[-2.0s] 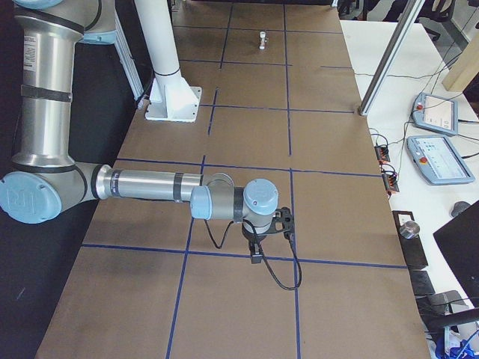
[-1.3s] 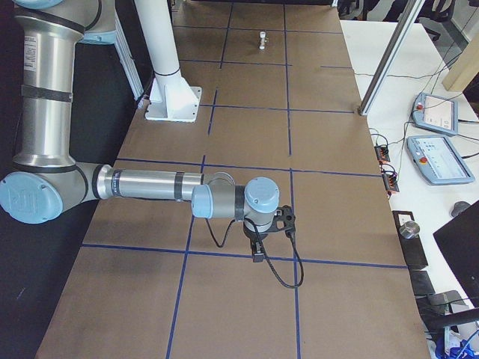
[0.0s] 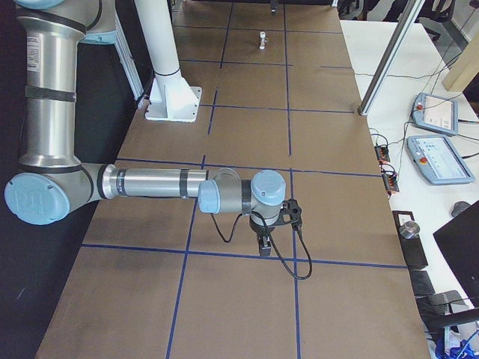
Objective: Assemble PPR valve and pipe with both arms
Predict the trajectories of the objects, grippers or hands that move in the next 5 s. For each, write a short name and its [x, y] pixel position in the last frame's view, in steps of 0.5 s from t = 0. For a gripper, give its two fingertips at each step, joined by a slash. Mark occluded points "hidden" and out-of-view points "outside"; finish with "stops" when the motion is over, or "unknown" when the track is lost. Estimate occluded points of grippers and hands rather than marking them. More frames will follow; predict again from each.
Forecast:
white PPR valve: [263, 40] [263, 40] [263, 40] [263, 40] [263, 40] [266, 42] [271, 45] [268, 69] [264, 93] [259, 98] [258, 100]
robot's left gripper: [275, 10]/[273, 16] [269, 26]/[268, 33] [264, 33]/[263, 40] [262, 36]/[261, 43] [262, 39]/[261, 42] [267, 38]/[265, 41] [271, 43]/[270, 47] [267, 67]/[266, 71] [264, 90]/[263, 96] [257, 97]/[255, 103] [257, 98]/[255, 104]

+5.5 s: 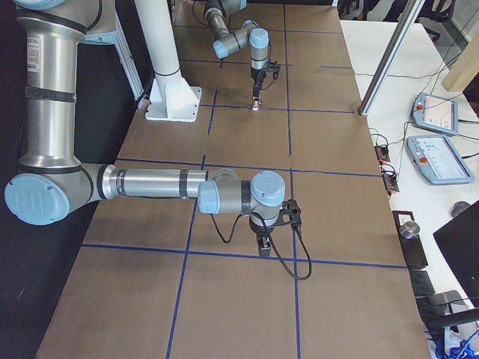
robot's left gripper: [260, 90]/[257, 101] [269, 72]/[267, 81] [282, 45]/[277, 53] [287, 11]/[282, 18] outside/[270, 1] outside stops
robot's right gripper: [258, 225]/[262, 251] [258, 225]/[262, 251] [261, 223]/[267, 248] [264, 219]/[270, 244] [269, 213]/[275, 237] [269, 196]/[272, 219] [261, 187]/[267, 207] [256, 190]/[263, 208] [251, 193]/[258, 210] [250, 197]/[255, 208] [251, 199]/[253, 206]

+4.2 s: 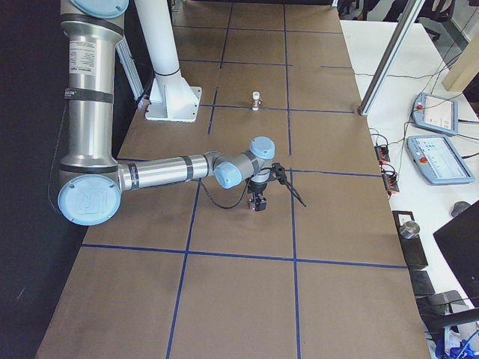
small metal pipe fitting: [252, 203] [252, 203] [252, 203] [260, 182] [271, 151] [277, 124] [271, 106] [266, 89] [261, 85] [257, 86] [257, 88]
robot's right gripper: [250, 193]/[257, 210] [251, 199]/[254, 206] [251, 199]/[253, 206] [255, 189]/[257, 194] [272, 153]/[275, 158] [276, 117]/[280, 121] [271, 96]/[274, 100] [263, 82]/[266, 86] [258, 80]/[260, 83] [255, 84]/[258, 87] [255, 86]/[258, 88]

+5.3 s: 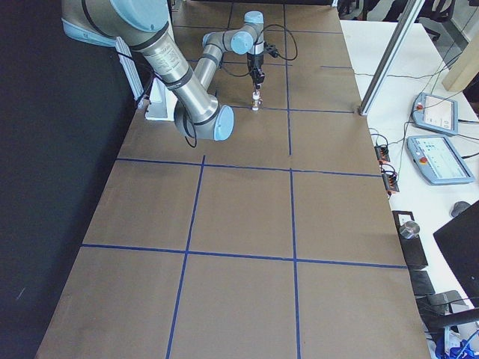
robot's right gripper: [255, 86]/[258, 89] [254, 87]/[257, 90] [253, 89]/[255, 91] [252, 90]/[255, 92] [252, 89]/[255, 92] [250, 84]/[258, 92] [265, 86]/[273, 95] [293, 112]/[305, 123] [304, 159]/[318, 175] [278, 218]/[288, 243] [260, 236]/[267, 262]

